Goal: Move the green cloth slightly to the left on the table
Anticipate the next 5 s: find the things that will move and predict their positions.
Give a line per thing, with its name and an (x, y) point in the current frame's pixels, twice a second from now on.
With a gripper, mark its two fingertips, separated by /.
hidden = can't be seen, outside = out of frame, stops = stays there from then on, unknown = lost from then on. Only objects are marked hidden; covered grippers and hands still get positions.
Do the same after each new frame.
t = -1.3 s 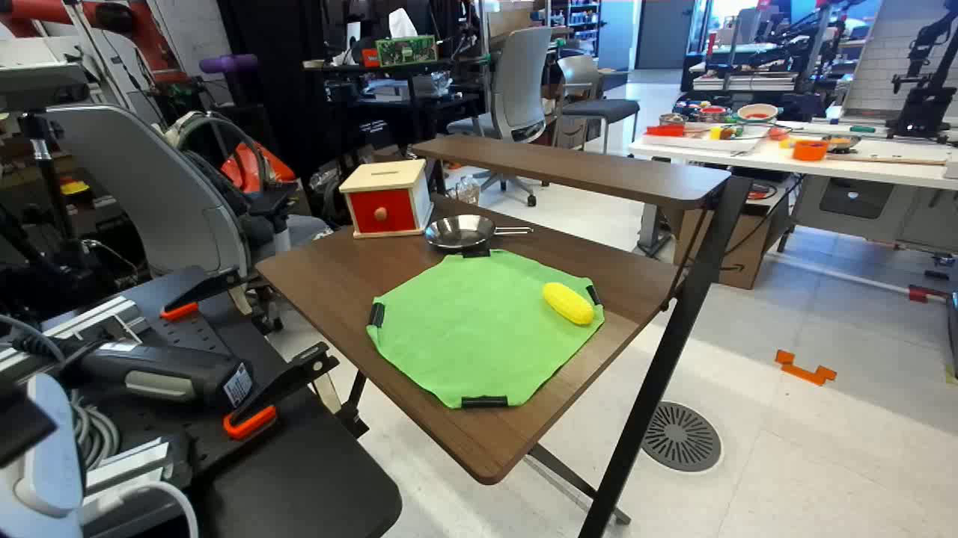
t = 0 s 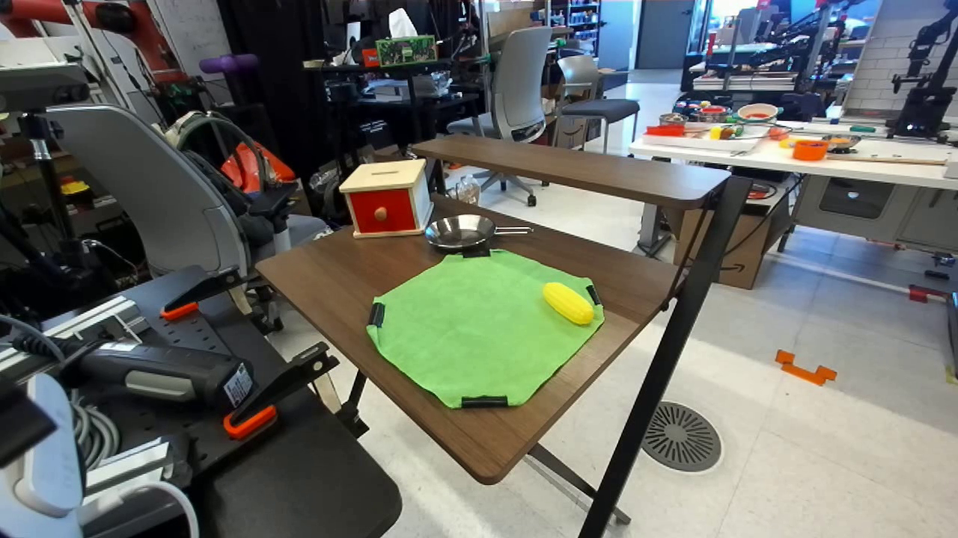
green cloth: (484, 324) (484, 324) (484, 324) (484, 324) (484, 324) (476, 325) (460, 323) (444, 315) (427, 304) (409, 297) (397, 295)
yellow toy corn: (567, 303) (567, 303) (567, 303) (567, 303) (567, 303) (561, 305) (545, 302) (525, 291) (504, 279) (484, 269) (469, 266)
gripper: (271, 10)/(272, 16) (395, 143)/(390, 115) (457, 223)/(454, 184) (472, 288)/(469, 247) (470, 320)/(468, 278) (463, 323)/(460, 285) (449, 320)/(444, 289) (435, 305)/(427, 282) (424, 294)/(411, 275) (407, 285)/(392, 269) (396, 281)/(379, 267)

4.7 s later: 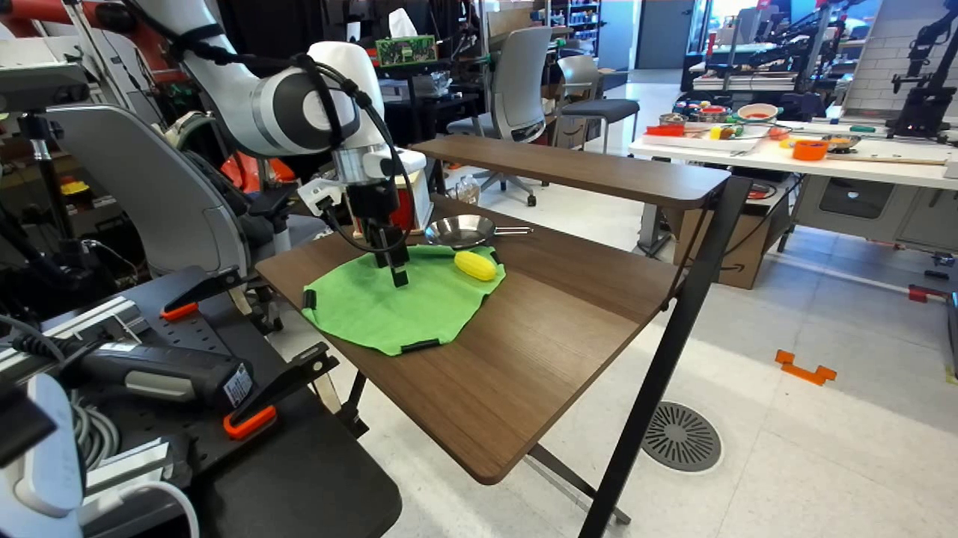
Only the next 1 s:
gripper: (401, 283)/(386, 268) (394, 280)/(378, 265) (397, 262)/(384, 244)

